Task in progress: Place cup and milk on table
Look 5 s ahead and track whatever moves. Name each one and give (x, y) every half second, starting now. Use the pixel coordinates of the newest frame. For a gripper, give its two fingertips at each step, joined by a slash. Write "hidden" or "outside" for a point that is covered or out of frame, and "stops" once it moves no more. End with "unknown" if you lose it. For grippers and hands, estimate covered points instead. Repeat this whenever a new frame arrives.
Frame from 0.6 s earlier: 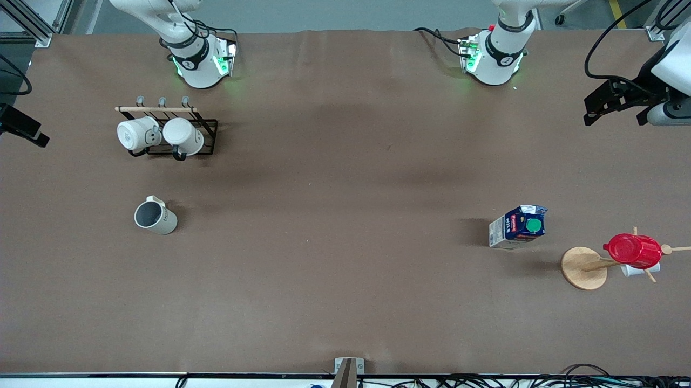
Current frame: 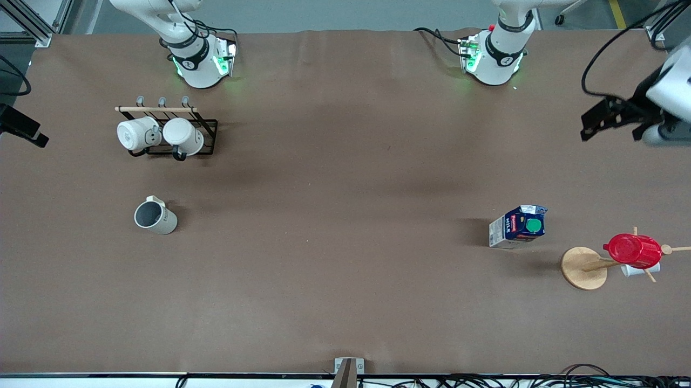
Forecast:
grey cup: (155, 216) (155, 216) (155, 216) (155, 216) (155, 216) (157, 216) (199, 214) (261, 208) (299, 202) (315, 201) (315, 202)
blue and white milk carton: (517, 226) (517, 226) (517, 226) (517, 226) (512, 225) (482, 219) (440, 213) (398, 209) (369, 205) (356, 199) (350, 193)
robot's left gripper: (584, 139)/(632, 138) (542, 207)/(580, 206) (520, 226)/(553, 226) (519, 224)/(541, 224) (517, 219)/(536, 218) (486, 213)/(504, 211) (437, 203)/(455, 200) (397, 203)/(415, 197) (364, 202)/(380, 196) (353, 196)/(369, 190) (344, 190)/(360, 183)
robot's right gripper: (3, 136)/(45, 144) (34, 156)/(75, 156) (95, 208)/(129, 203) (116, 227)/(145, 218) (132, 226)/(151, 219) (141, 222)/(142, 221) (174, 222)/(175, 222) (245, 213)/(246, 213) (291, 204)/(292, 204) (302, 202)/(303, 202) (298, 203)/(307, 202)

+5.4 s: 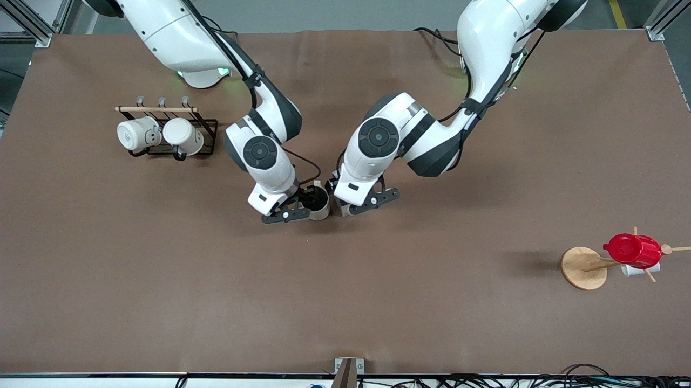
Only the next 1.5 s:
robot's left gripper: (337, 191)/(364, 181) (409, 210)/(444, 197) (547, 183)/(596, 178) (575, 133)/(624, 131)
robot's right gripper: (283, 207)/(309, 203) (233, 208)/(266, 207) (98, 191)/(133, 203) outside/(39, 139)

